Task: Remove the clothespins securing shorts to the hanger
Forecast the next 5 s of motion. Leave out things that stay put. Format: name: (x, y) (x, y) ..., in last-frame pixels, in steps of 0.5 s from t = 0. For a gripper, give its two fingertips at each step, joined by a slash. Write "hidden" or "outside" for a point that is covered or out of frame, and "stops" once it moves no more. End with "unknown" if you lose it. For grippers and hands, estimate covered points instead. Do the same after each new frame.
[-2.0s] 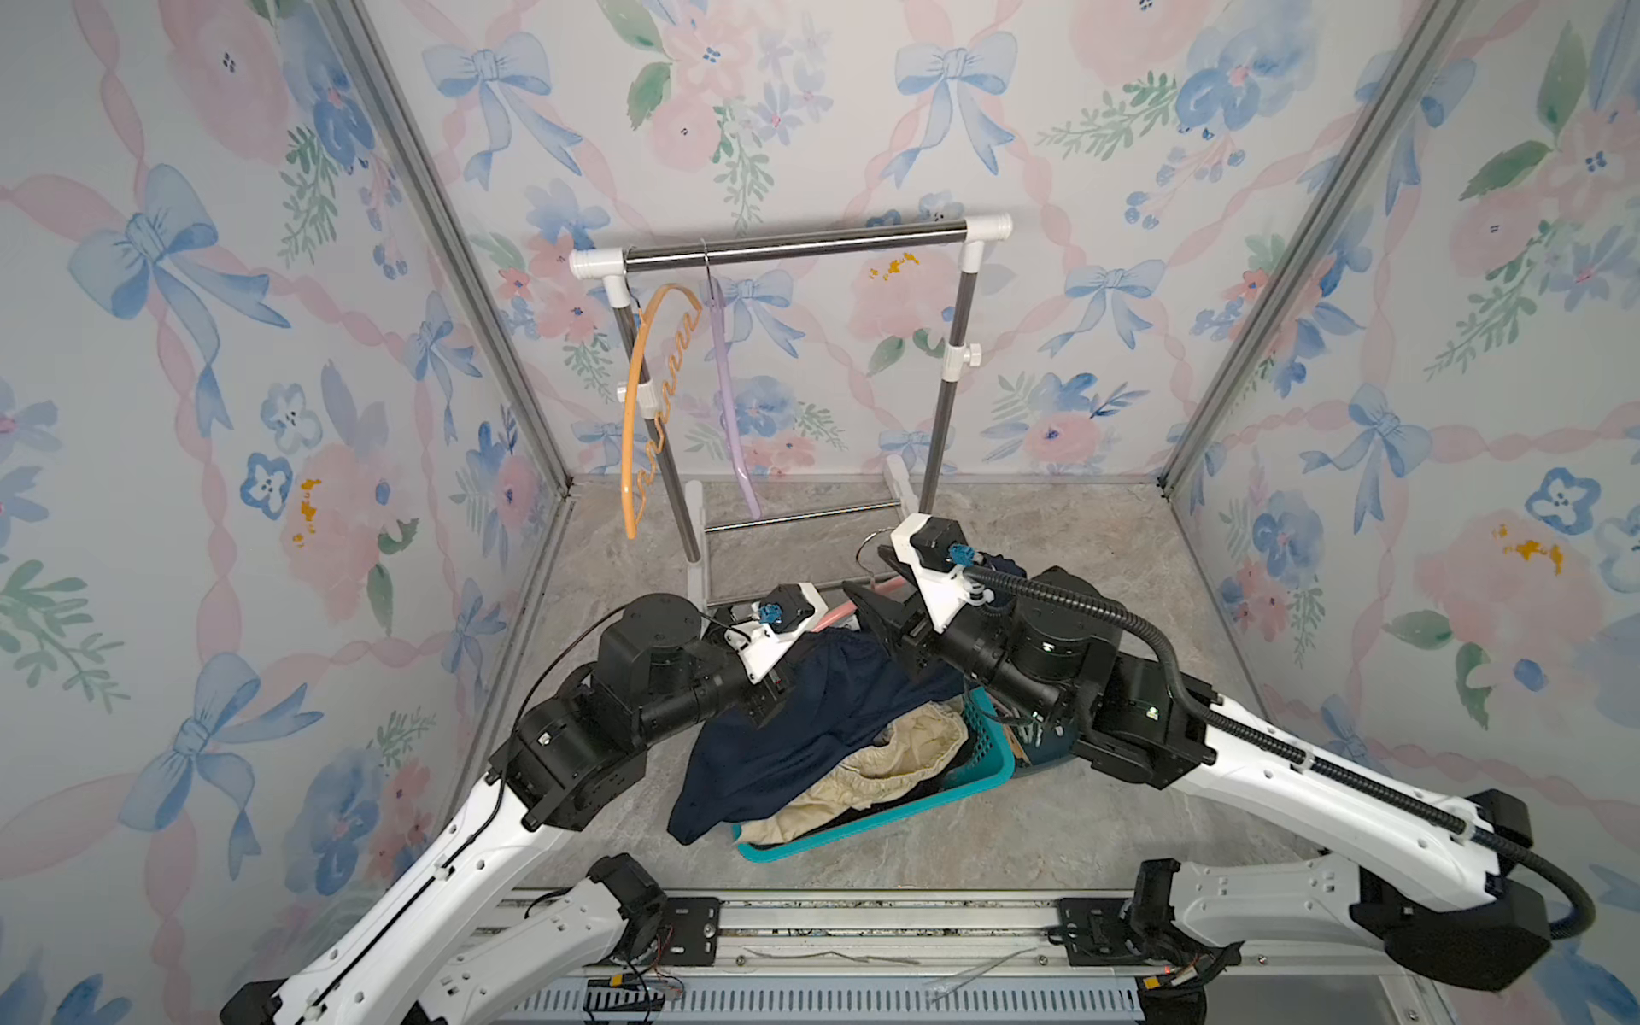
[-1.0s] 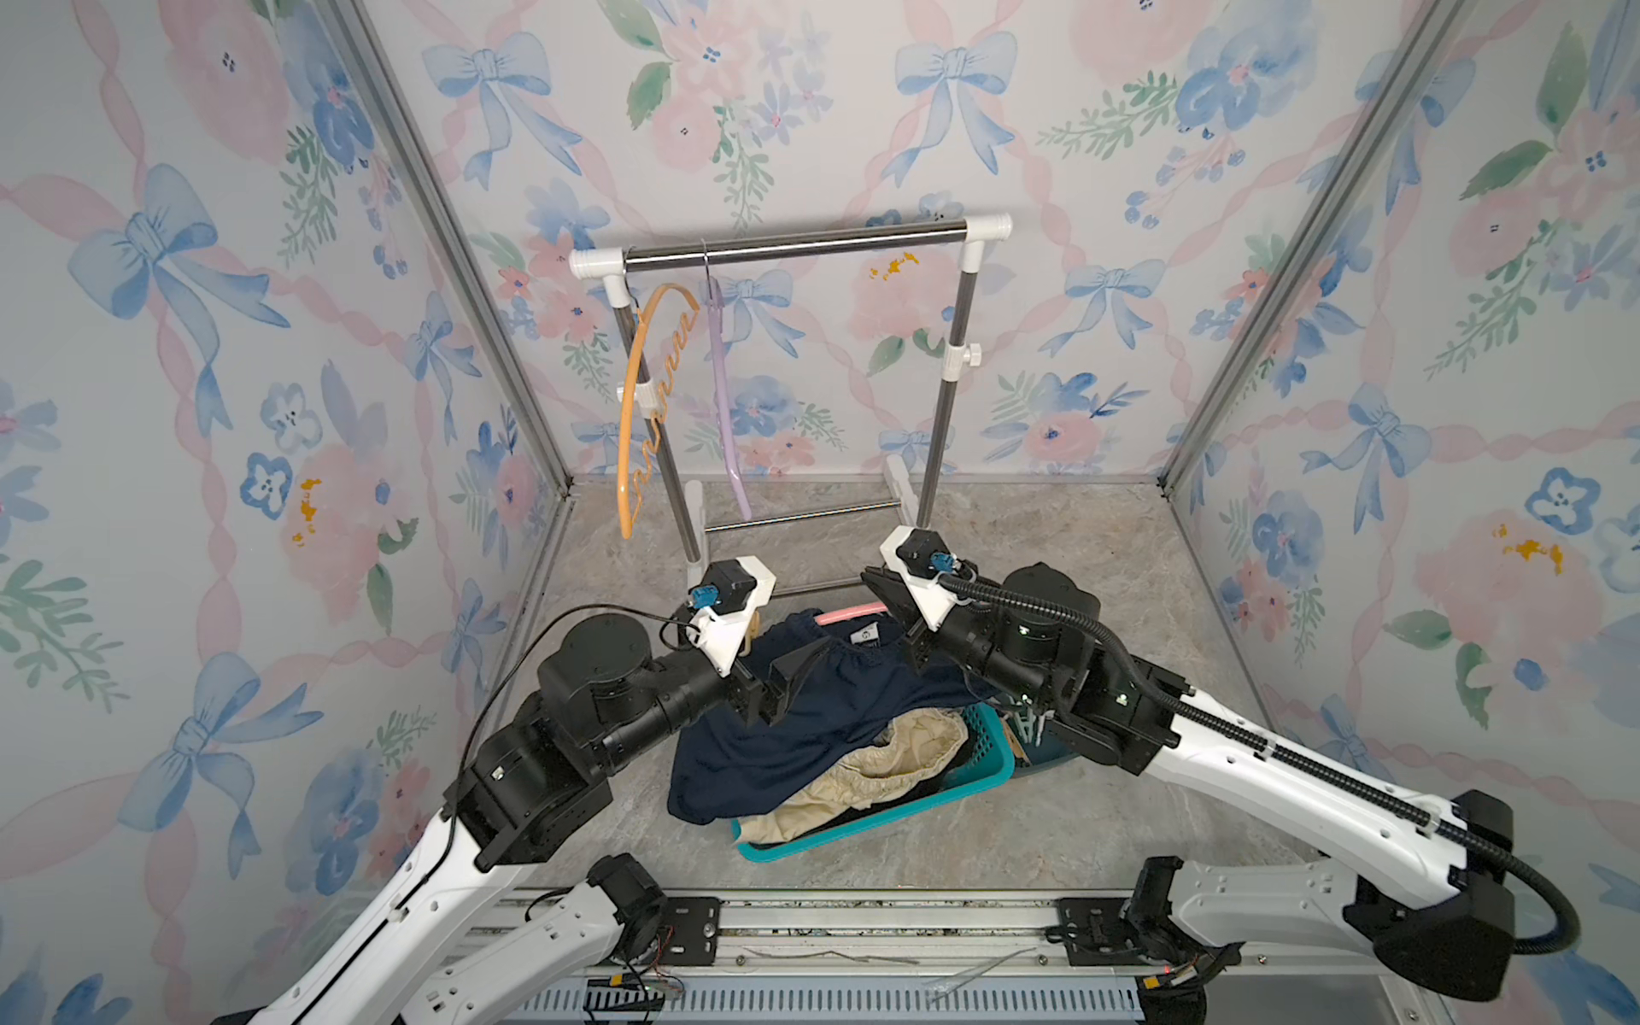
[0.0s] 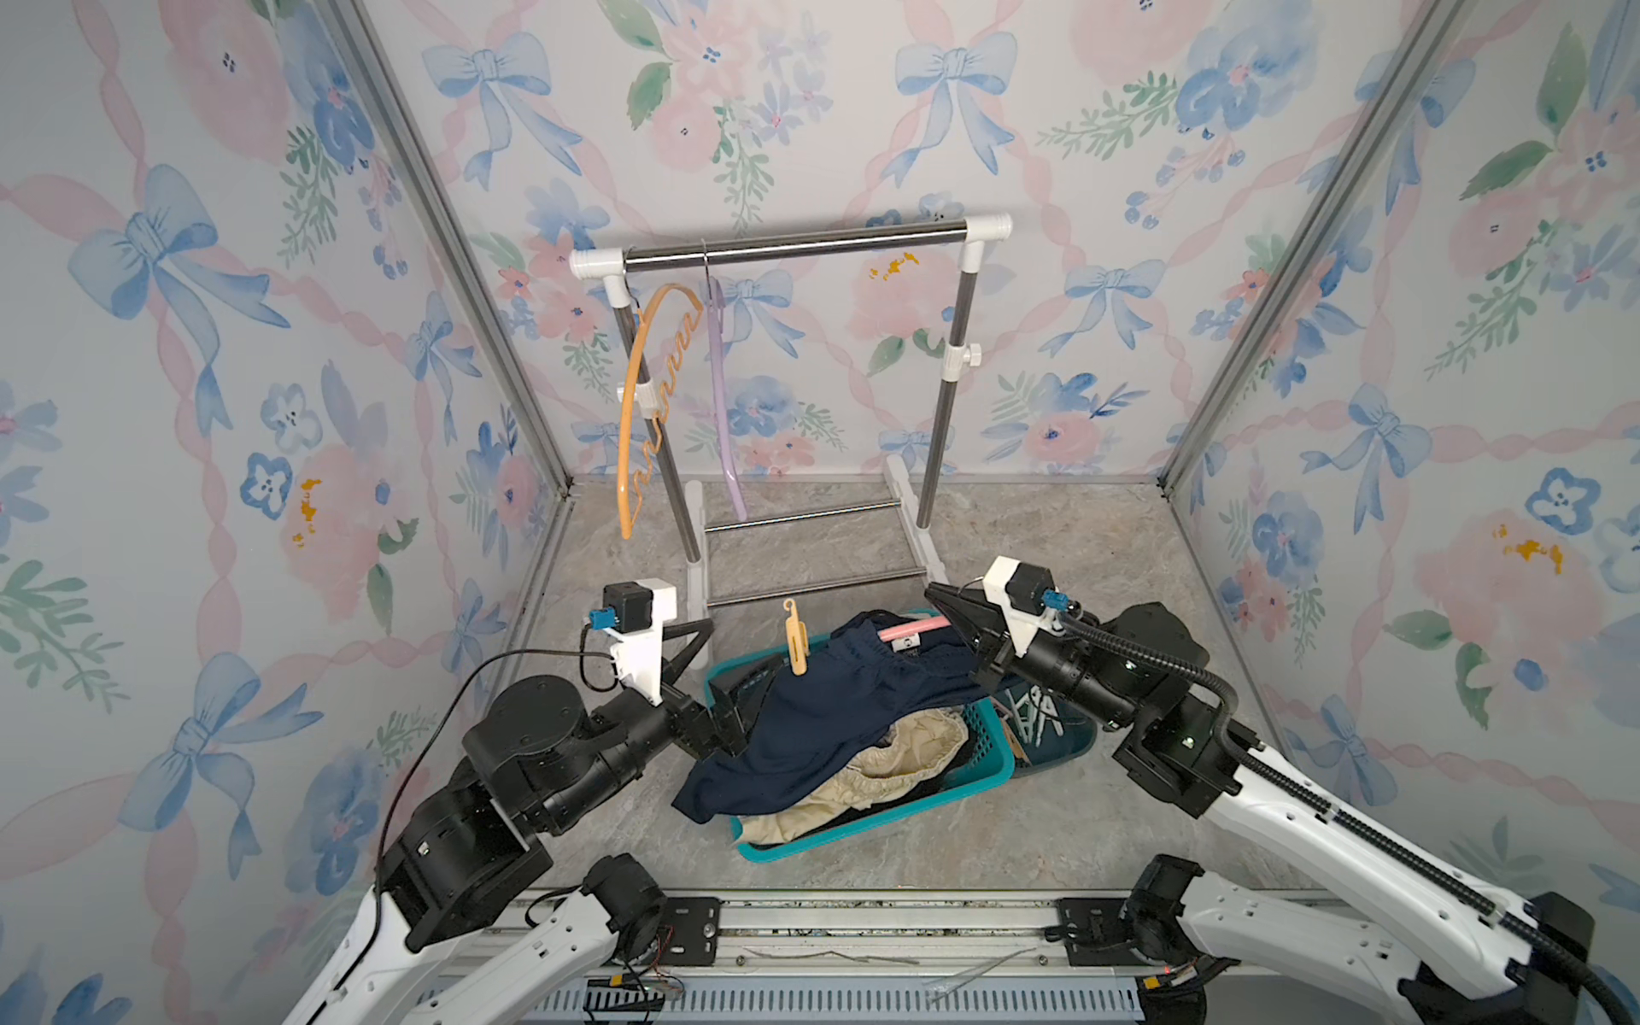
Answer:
pink hanger: (912, 633) (927, 659) (928, 664) (924, 674) (919, 677) (914, 679) (910, 679) (897, 676) (884, 671) (869, 657) (867, 650)
orange clothespin: (794, 635) (807, 672) (810, 679) (806, 689) (802, 695) (801, 700) (792, 700) (778, 685) (763, 675) (749, 680) (746, 682)
robot's left gripper: (718, 627)/(781, 658) (775, 642)/(816, 654) (801, 671)/(827, 676) (819, 679)/(834, 681) (818, 678)/(826, 678) (817, 677)/(821, 676) (799, 674)/(804, 672) (777, 660)/(782, 658) (762, 637)/(766, 636) (730, 631)/(735, 630) (741, 652)/(746, 651)
robot's right gripper: (928, 590)/(930, 586) (946, 617)/(948, 613) (943, 622)/(945, 618) (937, 634)/(939, 630) (931, 634)/(933, 631) (926, 637)/(928, 634) (921, 638)/(923, 635) (896, 624)/(898, 621) (892, 629)/(894, 626) (847, 618)/(849, 616) (818, 640)/(840, 625)

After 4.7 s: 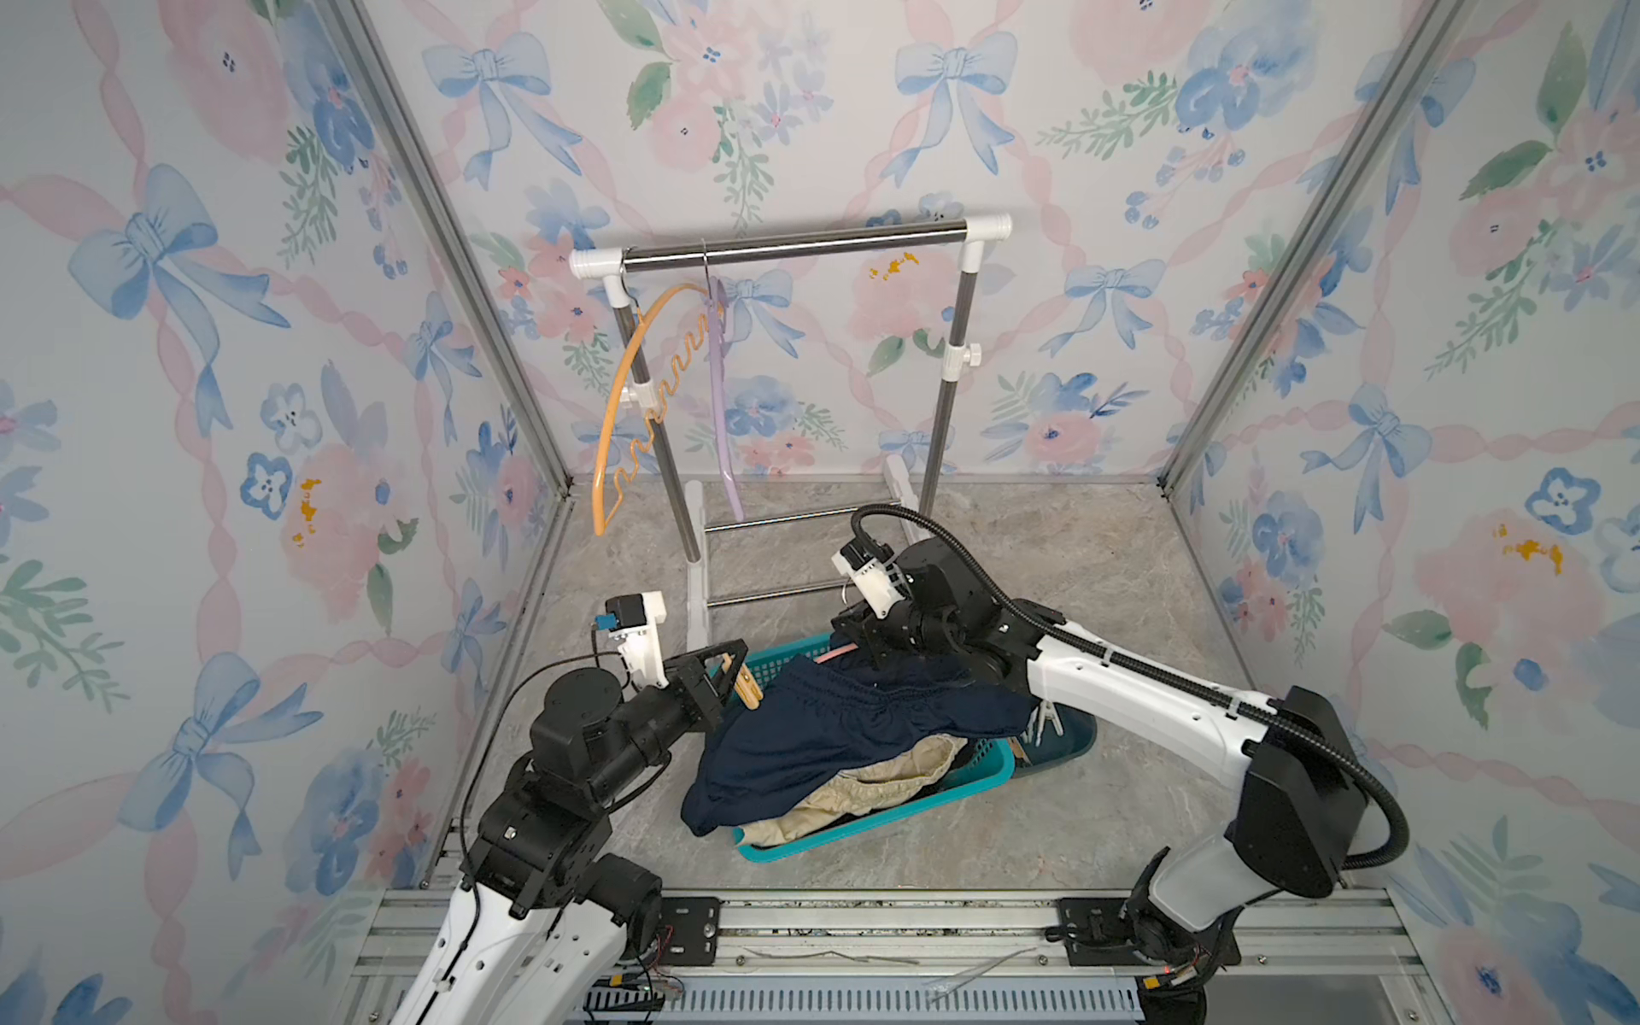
orange clothespin: (743, 682) (747, 682) (757, 673) (766, 664) hidden hidden hidden hidden (1071, 664) (1054, 696) (1034, 731)
robot's left gripper: (738, 646)/(743, 645) (743, 651)/(748, 650) (756, 636)/(761, 633) (760, 636)/(764, 632) (763, 635)/(767, 631) (763, 627)/(767, 622) (705, 621)/(746, 586) (680, 585)/(737, 566) (708, 586)/(769, 576) (747, 597)/(806, 599) (756, 612)/(811, 620)
robot's right gripper: (833, 624)/(841, 618) (816, 640)/(845, 621) (821, 652)/(852, 621) (770, 695)/(810, 648) (756, 677)/(789, 638) (764, 655)/(776, 642) (793, 657)/(801, 648) (936, 638)/(946, 633) (1061, 657)/(1072, 658) (1053, 702)/(1070, 705) (1043, 702)/(1065, 707)

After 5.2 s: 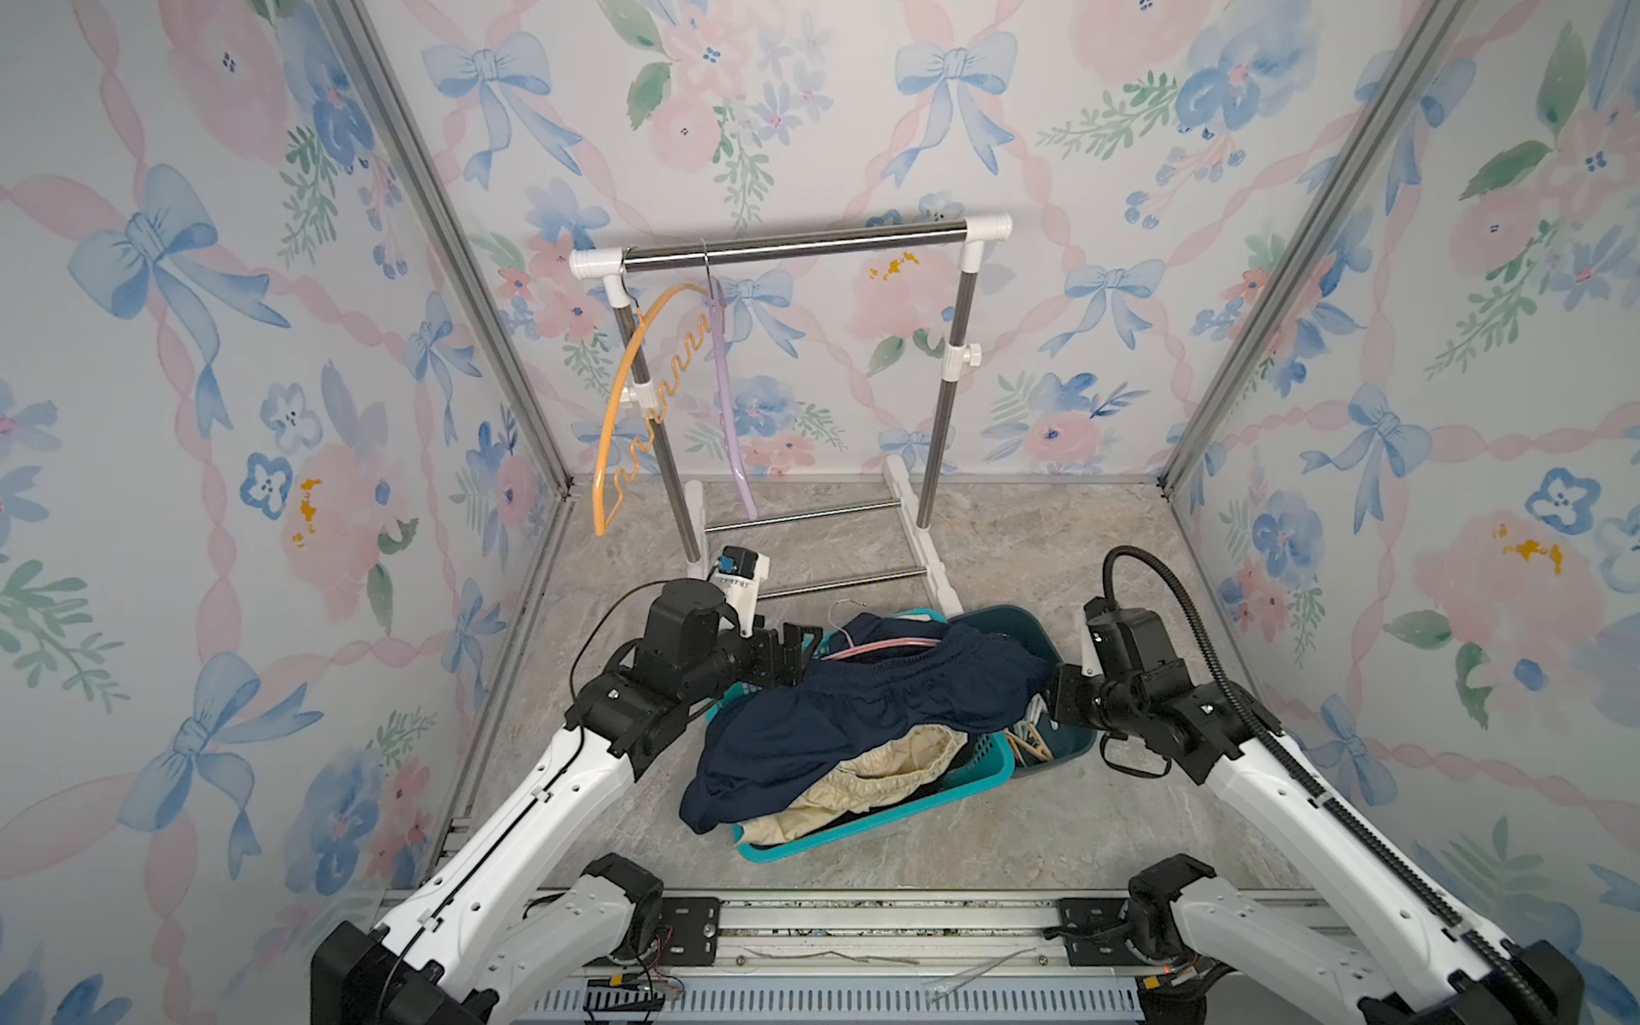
pink hanger: (887, 651) (887, 651) (889, 648) (889, 648) (889, 648) (889, 648) (889, 648) (884, 648) (864, 607) (855, 601) (846, 595)
robot's left gripper: (766, 623)/(820, 634) (780, 640)/(833, 656) (788, 628)/(841, 646) (816, 634)/(856, 649) (842, 646)/(861, 658) (855, 648)/(858, 651) (849, 647)/(861, 661) (838, 652)/(843, 659) (818, 614)/(820, 617) (791, 567)/(793, 571) (803, 577)/(805, 580)
robot's right gripper: (1040, 688)/(1064, 692) (996, 660)/(1021, 660) (958, 685)/(978, 684) (961, 681)/(980, 681) (959, 679)/(979, 679) (956, 679)/(976, 679) (955, 679)/(975, 679) (952, 677)/(972, 677) (941, 671)/(966, 668) (949, 614)/(981, 610) (955, 601)/(999, 599)

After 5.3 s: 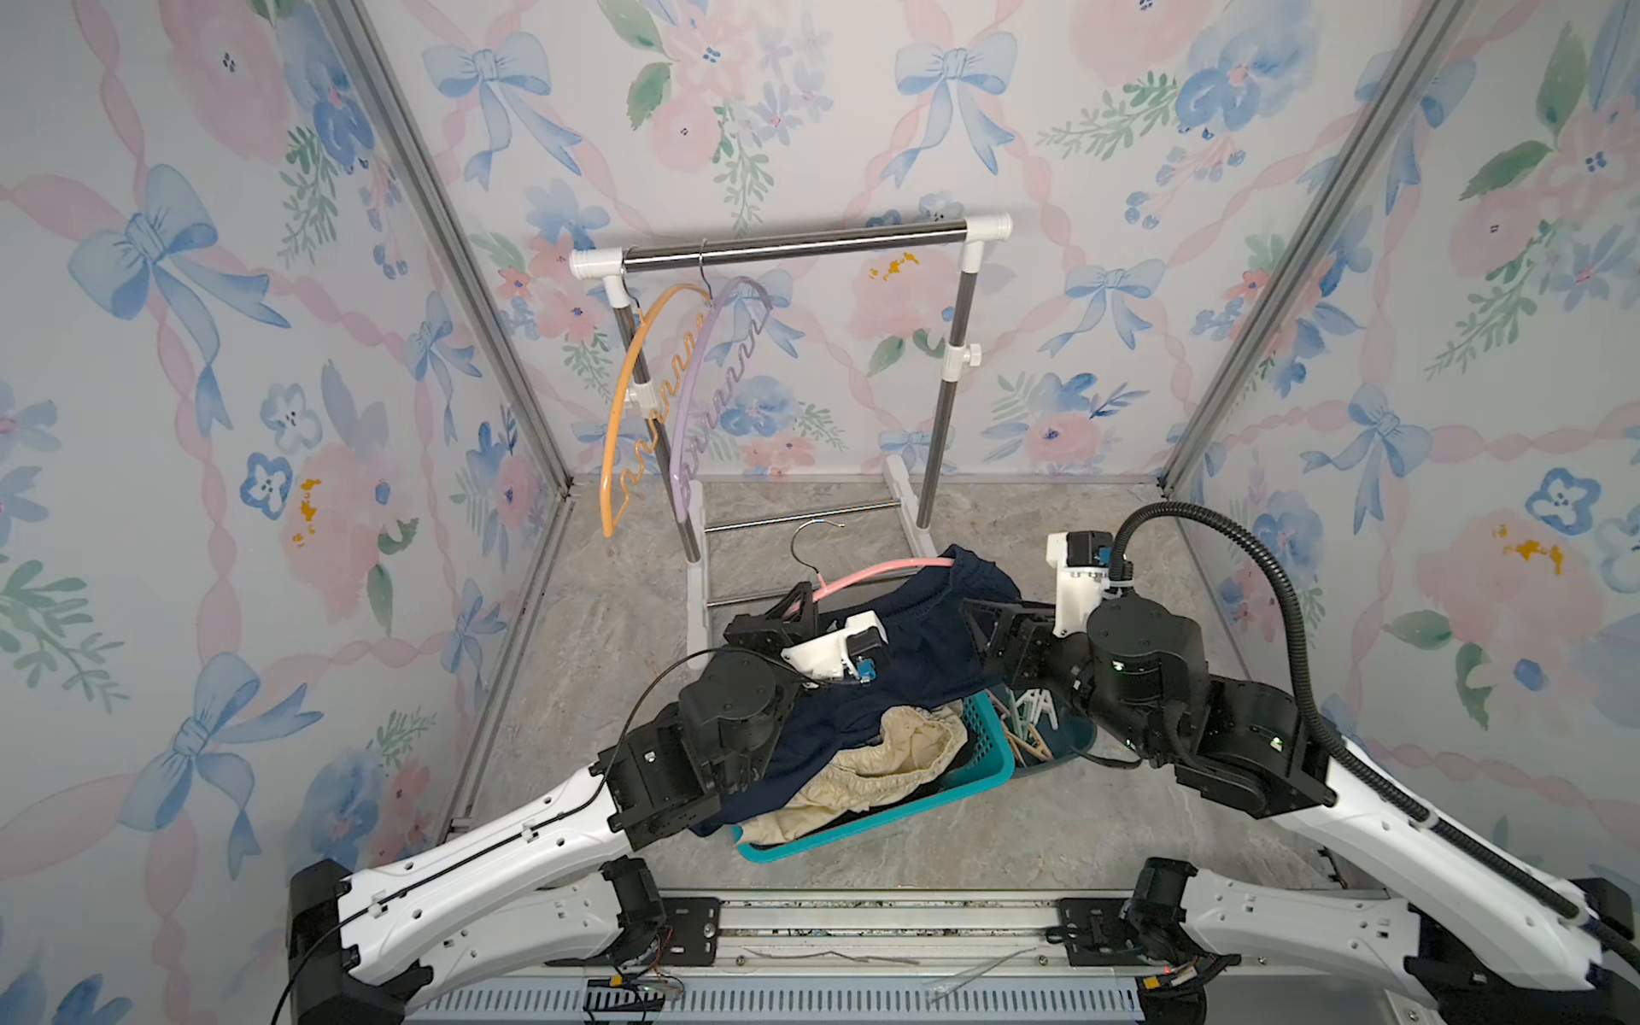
navy shorts: (866, 674) (869, 676) (876, 674) (873, 682) (871, 685) (871, 666) (887, 651) (889, 649) (852, 666) (826, 690) (830, 700)
pink hanger: (840, 592) (864, 607) (869, 607) (866, 594) (874, 574) (927, 521) (985, 489) (988, 485) (885, 518) (828, 566) (850, 590)
robot's left gripper: (808, 587)/(810, 590) (830, 604)/(832, 608) (825, 607)/(826, 610) (807, 605)/(809, 608) (801, 569)/(804, 571) (846, 517)/(849, 520) (908, 458)/(911, 461) (922, 458)/(926, 461) (809, 512)/(813, 514) (761, 559)/(764, 562) (802, 594)/(804, 597)
robot's right gripper: (962, 606)/(1011, 606) (953, 611)/(1005, 612) (1006, 604)/(1009, 604) (1045, 619)/(1047, 619) (1010, 626)/(1012, 626) (988, 586)/(990, 586) (1041, 537)/(1043, 536) (1045, 536)/(1047, 535) (926, 570)/(928, 569) (850, 619)/(852, 617) (877, 689)/(903, 683)

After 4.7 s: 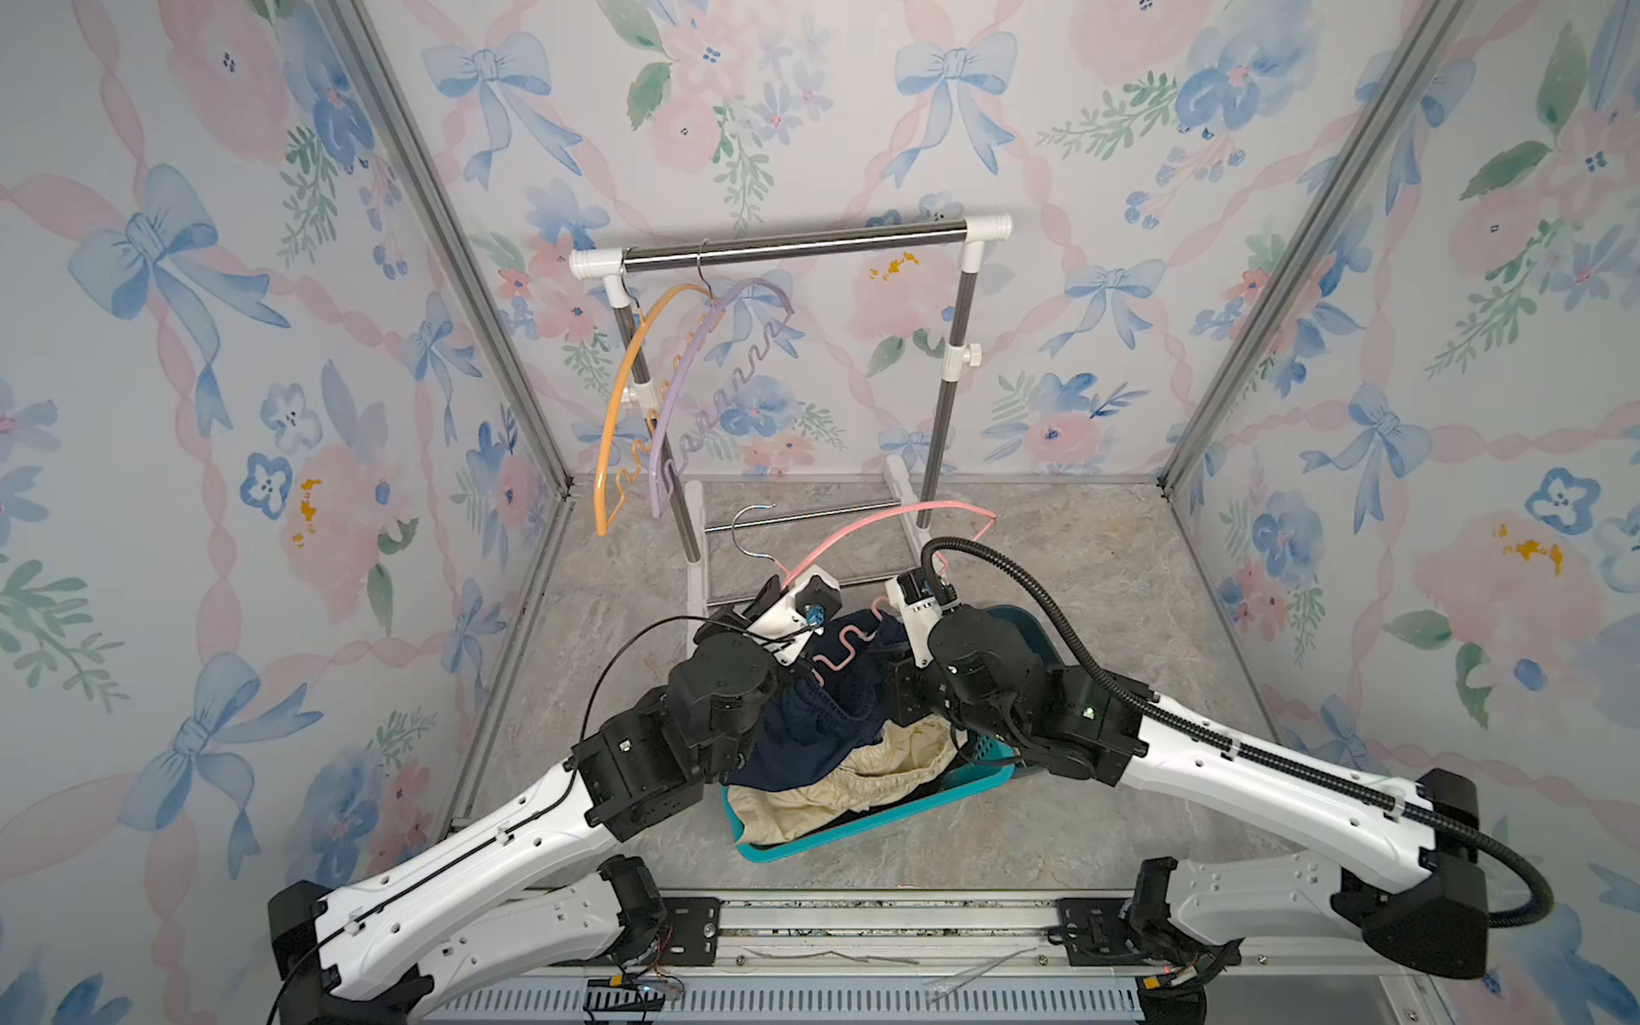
pink hanger: (830, 584) (864, 594) (887, 587) (902, 589) (913, 590) (915, 587) (922, 586) (942, 583) (961, 579) (981, 571) (894, 538)
robot's left gripper: (779, 582)/(782, 584) (813, 587)/(815, 589) (842, 570)/(844, 573) (856, 574)/(858, 577) (871, 576)/(872, 579) (866, 575)/(874, 587) (838, 585)/(869, 629) (825, 589)/(852, 636) (877, 607)/(885, 631) (882, 614)/(884, 617) (806, 574)/(809, 577)
robot's right gripper: (869, 655)/(873, 653) (895, 670)/(924, 663) (914, 591)/(938, 596) (893, 562)/(908, 573) (909, 559)/(917, 565) (916, 563)/(917, 564) (921, 571)/(922, 572) (955, 562)/(957, 563) (977, 560)/(978, 560) (983, 543)/(989, 545) (1001, 552)/(1019, 552)

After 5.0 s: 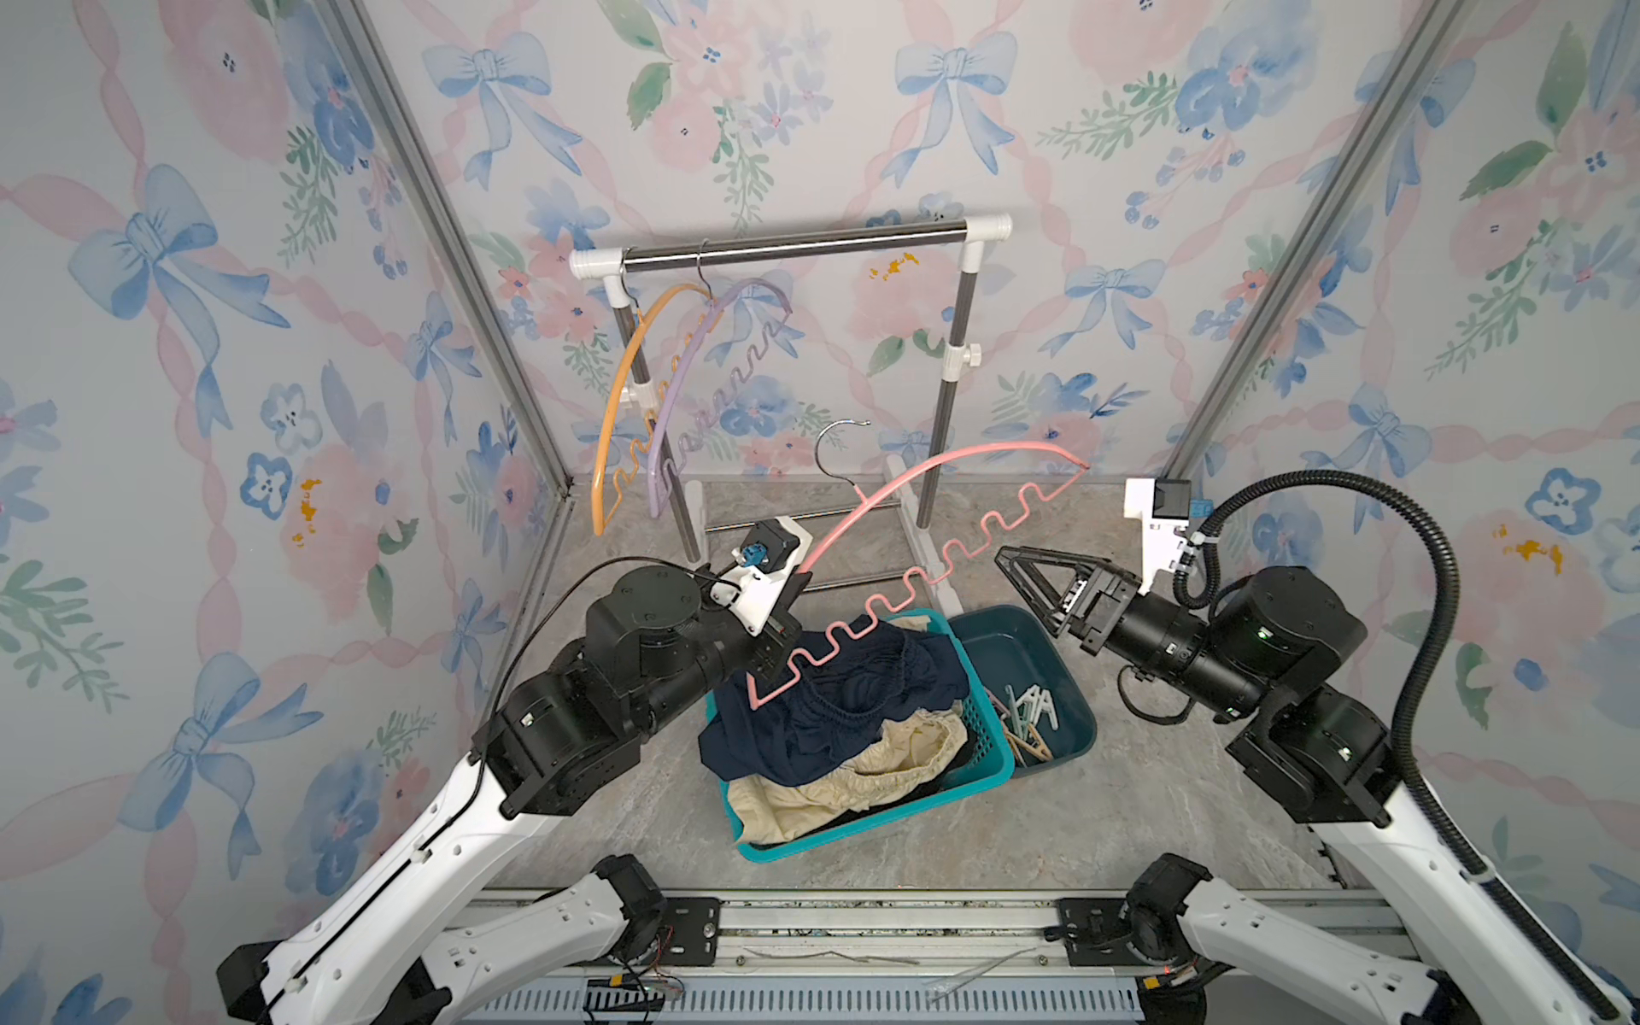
pink hanger: (894, 538) (825, 474) (778, 406) (758, 359) (760, 351) (771, 353) (784, 356) (817, 366) (797, 377) stops
robot's left gripper: (806, 574)/(809, 577) (745, 492)/(747, 494) (686, 418)/(687, 420) (698, 348)/(699, 350) (706, 323)/(707, 325) (728, 346)/(728, 348) (765, 370)/(783, 416) (743, 452)/(795, 496) (741, 565)/(809, 601) (714, 631)/(788, 654) (697, 647)/(769, 653)
robot's right gripper: (1001, 552)/(1019, 552) (1023, 565)/(1039, 562) (1050, 585)/(1068, 582) (1044, 594)/(1066, 591) (1050, 602)/(1073, 599) (1037, 608)/(1063, 607) (1036, 611)/(1069, 611) (1038, 619)/(1081, 620) (1024, 630)/(1081, 629) (996, 640)/(1058, 633) (994, 639)/(1061, 632)

